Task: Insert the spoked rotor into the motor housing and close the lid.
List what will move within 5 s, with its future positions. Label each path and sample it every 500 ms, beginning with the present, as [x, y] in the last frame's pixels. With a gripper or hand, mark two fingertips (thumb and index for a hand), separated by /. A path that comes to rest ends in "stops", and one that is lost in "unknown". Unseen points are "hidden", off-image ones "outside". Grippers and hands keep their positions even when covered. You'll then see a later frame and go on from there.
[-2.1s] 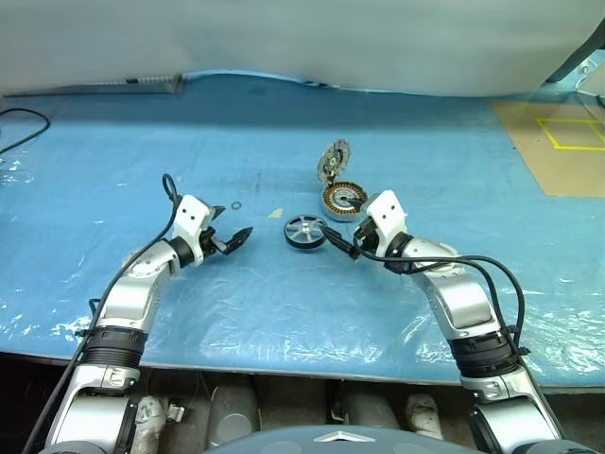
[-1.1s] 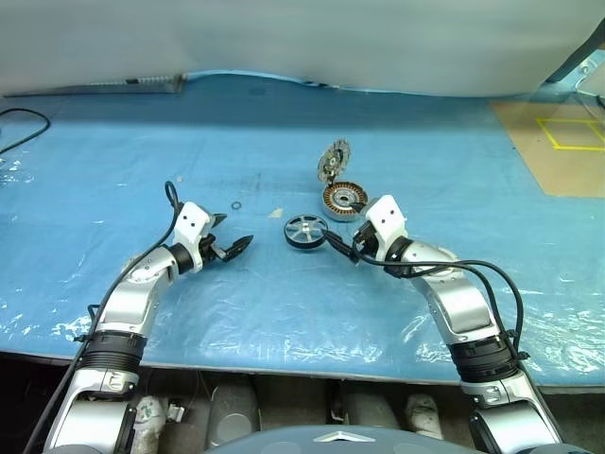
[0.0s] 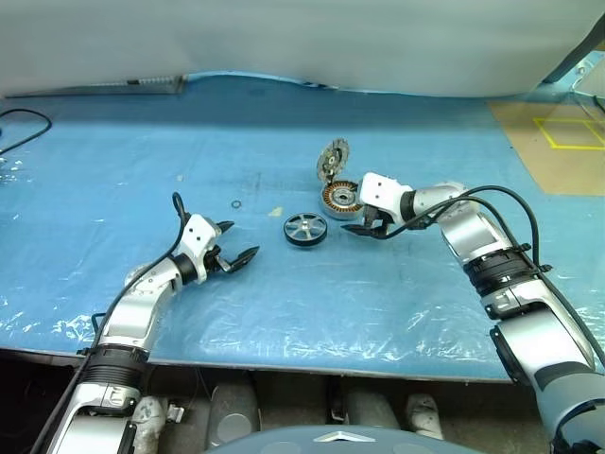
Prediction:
motor housing with copper coils: [344, 201] [349, 209] [356, 219] [356, 235] [346, 245] [337, 255] [353, 246] [380, 211] [379, 212] [374, 218] [360, 232]
round metal motor lid: [334, 161] [344, 169] [358, 179] [363, 194] [353, 203] [342, 212] [358, 204] [396, 172] [397, 171] [391, 177] [376, 191]
left gripper: [234, 223]/[259, 247] [239, 226]/[264, 250] [242, 227]/[268, 251] [245, 227]/[271, 252] stops
right gripper: [352, 189]/[340, 226] [353, 203]/[347, 234] [358, 216]/[355, 241] [356, 234]/[354, 258] [345, 241]/[337, 271] [334, 248]/[320, 285] [339, 231]/[326, 269] [347, 227]/[332, 261] [359, 210]/[343, 234] [360, 212]/[351, 234] [349, 225]/[343, 244]
human hand: outside outside outside outside outside [369, 223]/[360, 234] [377, 227]/[372, 236] [402, 206]/[397, 213] outside outside outside

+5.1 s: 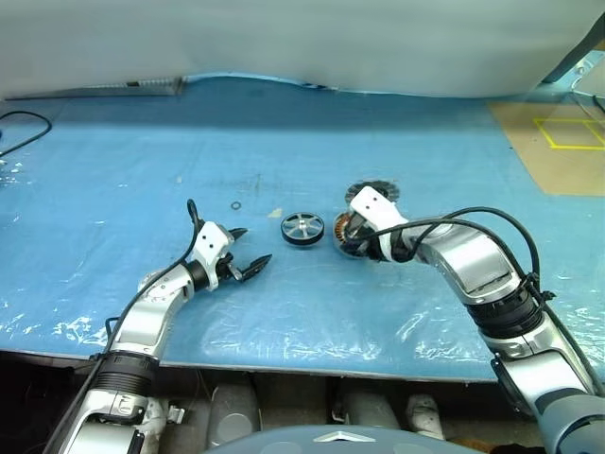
motor housing with copper coils: [357, 235] [332, 241] [312, 241] stops
round metal motor lid: [372, 194] [346, 198] [324, 198] [320, 199] stops
spoked rotor: [303, 229] [289, 224] [273, 219] stops
small ring washer: [236, 205] [236, 205] [236, 205] [236, 205] [236, 205] [236, 205] [236, 205] [236, 207] [242, 233] [277, 246] [304, 238]
left gripper: [248, 230]/[272, 254] [247, 231]/[272, 255] [247, 232]/[272, 256] [247, 232]/[272, 257] [239, 225]/[265, 249] [224, 207]/[251, 225] [226, 197]/[249, 211] [234, 204]/[245, 213] [240, 229]/[244, 237] [275, 240]/[279, 252] [302, 231]/[307, 244]
right gripper: [347, 227]/[341, 246] [323, 234]/[316, 253] [302, 234]/[296, 253] [302, 217]/[289, 253] [319, 209]/[298, 248] [347, 221]/[321, 248] [351, 233]/[327, 263] [349, 239]/[326, 270] stops

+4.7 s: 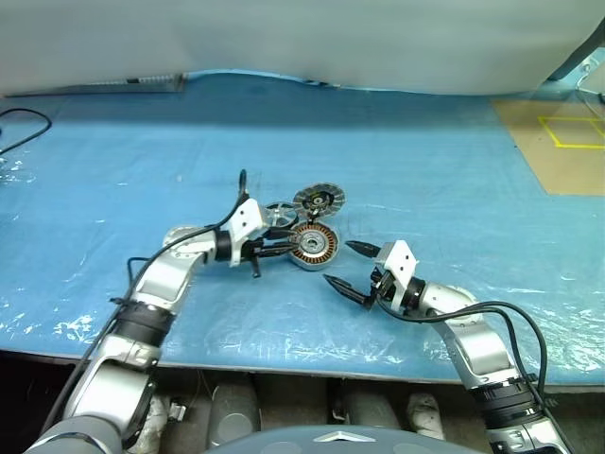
round metal motor lid: [318, 200] [318, 200] [318, 200] [309, 203] stops
small ring washer: [296, 239] [310, 237] [314, 239] [312, 244] stops
left gripper: [294, 233]/[299, 246] [308, 230]/[313, 243] [312, 233]/[316, 246] [308, 230]/[316, 254] [295, 213]/[306, 236] [273, 195]/[287, 213] [251, 177]/[268, 189] [270, 194]/[283, 211] [254, 201]/[268, 220] [244, 219]/[261, 238] [240, 212]/[257, 231]
right gripper: [345, 242]/[323, 274] [346, 242]/[324, 274] [346, 243]/[324, 275] [346, 244]/[324, 275] [347, 243]/[325, 274] [348, 241]/[326, 272] [349, 238]/[327, 270] [350, 237]/[328, 269] [337, 226]/[329, 240] [320, 232]/[316, 236] [318, 233]/[315, 238]

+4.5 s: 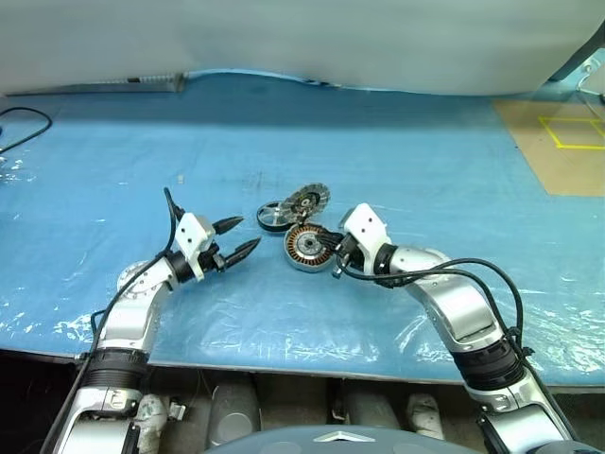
spoked rotor: [277, 218] [277, 218] [277, 218] [277, 218] [278, 217] [280, 216] [281, 218] [283, 215] [270, 219] [287, 223] [303, 227]
left gripper: [244, 219]/[261, 238] [240, 212]/[257, 231] [236, 205]/[253, 223] [233, 196]/[250, 211] [266, 191]/[279, 207] [275, 201]/[282, 221] [275, 205]/[283, 224] [281, 207]/[285, 218] [268, 208]/[272, 219] [284, 212]/[287, 225] [300, 216]/[303, 231]
right gripper: [320, 232]/[316, 236] [318, 233]/[315, 238] [317, 235]/[315, 239] [320, 235]/[318, 238] [334, 245]/[332, 249] [337, 250]/[336, 254] [337, 250]/[336, 253] [338, 249]/[337, 253] [338, 249]/[337, 253] [343, 251]/[341, 255] [347, 254]/[345, 258]

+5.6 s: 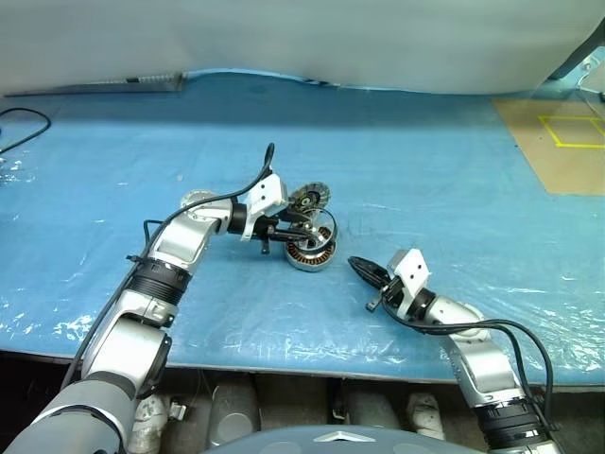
motor housing with copper coils: [309, 247] [309, 247] [309, 247] [309, 247] [309, 247] [309, 247] [307, 247] [306, 247] [297, 246] stops
spoked rotor: [313, 232] [309, 236] [307, 239] [308, 241] [309, 243] [309, 243] [307, 243] [306, 243] [297, 242] stops
left gripper: [310, 219]/[312, 236] [306, 224]/[309, 241] [304, 227]/[307, 244] [304, 233]/[306, 244] [303, 240]/[304, 245] [300, 243]/[301, 248] [305, 244]/[306, 249] [282, 251]/[283, 254] [283, 258]/[285, 261] [276, 253]/[277, 256] [275, 246]/[277, 249]
right gripper: [350, 256]/[348, 260] [348, 255]/[346, 259] [347, 255]/[345, 259] [347, 255]/[345, 259] [347, 254]/[345, 258] [347, 254]/[345, 258] [351, 244]/[349, 248] [342, 249]/[340, 253] [321, 254]/[320, 258] [334, 195]/[332, 199] [312, 196]/[310, 199]

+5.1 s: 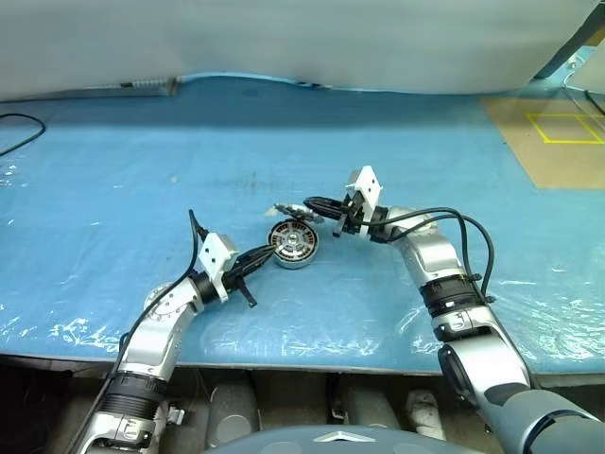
round metal motor lid: [299, 212] [290, 236] stops
left gripper: [275, 245]/[277, 248] [271, 252]/[272, 255] [264, 256]/[266, 259] [263, 253]/[265, 255] [263, 252]/[265, 255] [263, 254]/[265, 257] [263, 257]/[265, 260] [262, 253]/[264, 256] [252, 234]/[254, 236] [270, 237]/[271, 241] [276, 238]/[277, 242]
right gripper: [305, 199]/[303, 202] [295, 224]/[293, 228] [299, 220]/[293, 228] [299, 211]/[274, 236] [293, 220]/[272, 244] [294, 222]/[276, 245] stops

